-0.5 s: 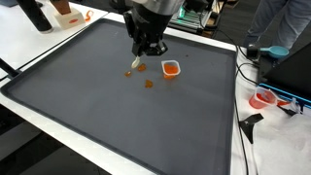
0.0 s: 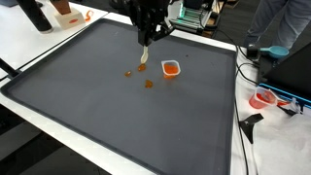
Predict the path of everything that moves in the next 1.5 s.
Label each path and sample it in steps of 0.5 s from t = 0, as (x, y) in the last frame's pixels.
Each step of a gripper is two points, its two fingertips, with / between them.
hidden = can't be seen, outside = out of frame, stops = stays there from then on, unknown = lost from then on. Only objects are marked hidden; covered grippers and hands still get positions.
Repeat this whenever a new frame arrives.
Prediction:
cream plastic spoon: (145, 52) (148, 45) (149, 37) (153, 32)
gripper: (143, 41)/(146, 44) (145, 32)/(149, 34) (146, 21)/(150, 23) (150, 15)/(154, 17)

